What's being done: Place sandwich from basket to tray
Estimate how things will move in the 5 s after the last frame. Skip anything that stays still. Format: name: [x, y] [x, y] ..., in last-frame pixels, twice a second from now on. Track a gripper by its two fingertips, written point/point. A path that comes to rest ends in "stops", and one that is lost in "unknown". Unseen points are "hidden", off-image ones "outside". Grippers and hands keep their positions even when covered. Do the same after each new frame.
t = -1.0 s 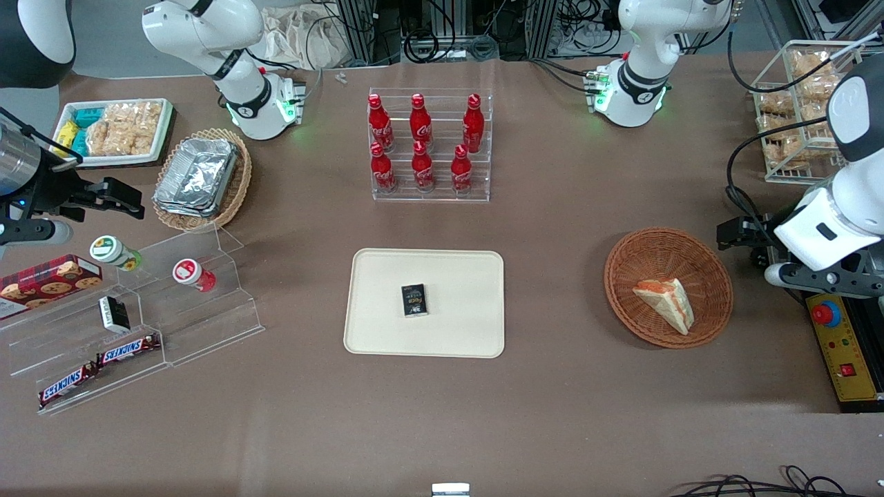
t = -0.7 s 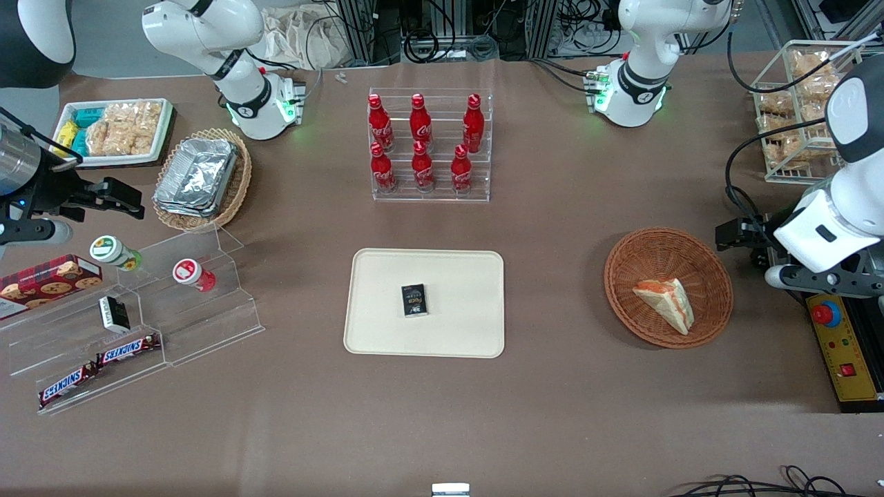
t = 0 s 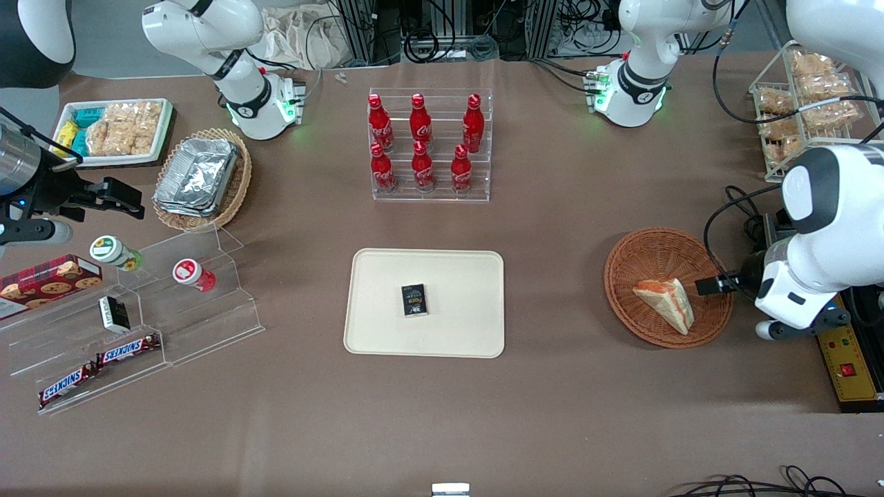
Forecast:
triangular wrapped sandwich: [666, 301] [666, 301] [666, 301] [666, 301] [666, 301] [666, 303] [666, 297] hidden hidden hidden [483, 305]
gripper: [702, 296]/[745, 285] [690, 309]/[719, 283] [673, 316]/[697, 286] [664, 316]/[688, 286] [662, 317]/[686, 288] [668, 314]/[679, 301] [670, 307]/[678, 299] [547, 287]/[556, 283] [494, 293]/[502, 291] [481, 305]/[488, 303] [476, 306]/[504, 298]

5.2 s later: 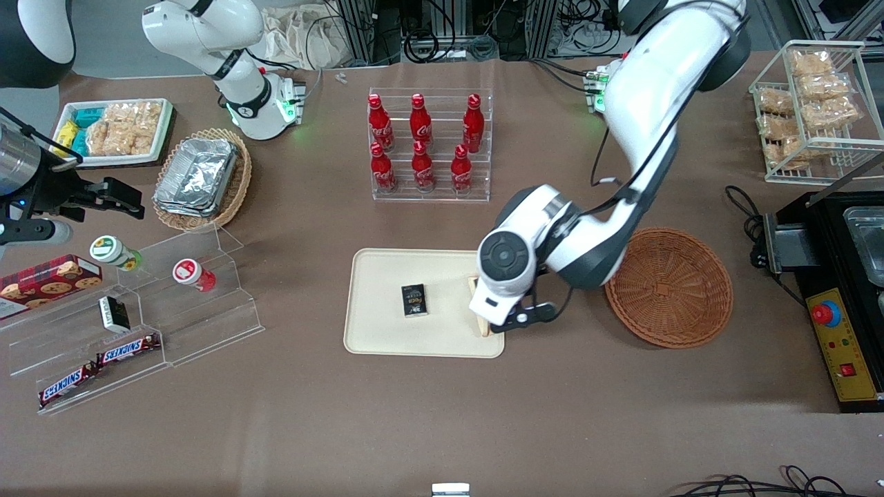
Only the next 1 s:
gripper: [494, 294]/[532, 282] [598, 272]/[646, 261] [711, 237]/[767, 238]

